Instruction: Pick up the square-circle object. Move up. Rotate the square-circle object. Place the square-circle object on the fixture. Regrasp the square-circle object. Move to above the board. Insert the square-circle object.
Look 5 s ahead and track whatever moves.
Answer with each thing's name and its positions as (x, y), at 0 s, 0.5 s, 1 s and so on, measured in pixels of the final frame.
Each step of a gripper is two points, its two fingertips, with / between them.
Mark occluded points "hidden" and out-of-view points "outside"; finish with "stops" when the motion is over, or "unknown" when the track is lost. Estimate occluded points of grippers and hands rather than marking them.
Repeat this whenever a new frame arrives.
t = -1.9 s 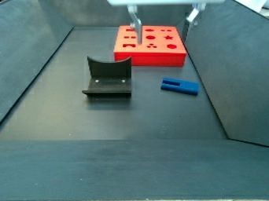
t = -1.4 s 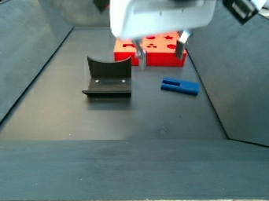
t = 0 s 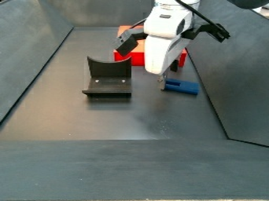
blue square-circle peg: (180, 86) (180, 87) (180, 87) (180, 88) (180, 88) (181, 84) (183, 75) (186, 70) (186, 71) (182, 73) (176, 74)
gripper: (162, 86)/(172, 72) (163, 91)/(173, 76) (163, 93)/(173, 78) (166, 88)/(171, 82) (167, 89)/(172, 82) (168, 88)/(172, 81) (169, 75)/(174, 68) (169, 70)/(174, 63) (167, 69)/(177, 64) (165, 68)/(179, 65) (164, 67)/(180, 67)

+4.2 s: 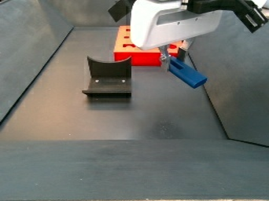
blue square-circle peg: (186, 72) (180, 73) (174, 74) (167, 75) (164, 72) (160, 69) (160, 67) (159, 64) (161, 63) (164, 61) (167, 60)
gripper: (166, 69)/(178, 65) (165, 68)/(179, 66) (164, 66)/(180, 67) (165, 65)/(180, 69) (166, 64)/(178, 70) (168, 63)/(177, 71) (170, 63)/(174, 71) (173, 63)/(171, 71) (175, 63)/(169, 70) (177, 64)/(166, 69) (179, 66)/(165, 68)

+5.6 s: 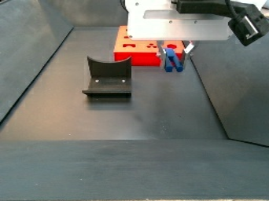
blue square-circle peg: (171, 59) (169, 72) (167, 84) (165, 87) stops
gripper: (180, 67)/(164, 67) (178, 80)/(163, 80) (175, 91)/(161, 92) (182, 90)/(152, 91) (186, 75)/(153, 75) (190, 61)/(156, 63) (185, 62)/(159, 72) (180, 60)/(164, 74) (175, 59)/(169, 76) (169, 59)/(176, 77) (164, 59)/(182, 76)

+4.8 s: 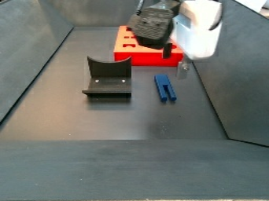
blue square-circle peg: (165, 87) (165, 87) (165, 87) (165, 87) (165, 87) (165, 87) (165, 87) (166, 87) (168, 75) (170, 59) (168, 38)
gripper: (166, 59)/(180, 76) (161, 60)/(185, 75) (157, 62)/(189, 73) (155, 64)/(190, 70) (155, 67)/(189, 67) (155, 77)/(188, 77) (154, 90)/(184, 90) (160, 95)/(174, 95) (162, 82)/(176, 83) (163, 69)/(178, 69) (166, 48)/(183, 48)

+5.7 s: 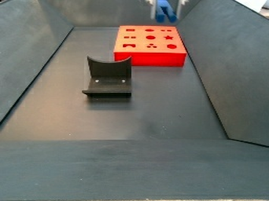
blue square-circle peg: (164, 10) (148, 4) (133, 0) (119, 16) (109, 14) (107, 21) (110, 47) hidden hidden (109, 72) (109, 72)
gripper: (156, 18)/(174, 18) (138, 6)/(156, 7) (124, 2)/(142, 2) (111, 25)/(129, 25) (101, 26)/(118, 26) (99, 29)/(116, 28) (102, 55)/(117, 54) (103, 75)/(116, 75) (94, 83)/(123, 82) (89, 66)/(121, 65) (86, 45)/(121, 44)

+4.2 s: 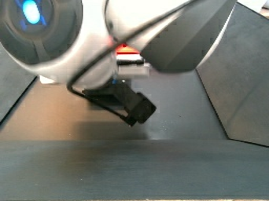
gripper: (92, 77)/(122, 77) (88, 59)/(121, 58) (86, 35)/(120, 33) (88, 6)/(123, 3) (88, 8)/(123, 5) (88, 9)/(123, 6) (88, 7)/(125, 5) (87, 5)/(125, 4) (90, 17)/(127, 14) (95, 45)/(128, 41) (97, 65)/(127, 61)

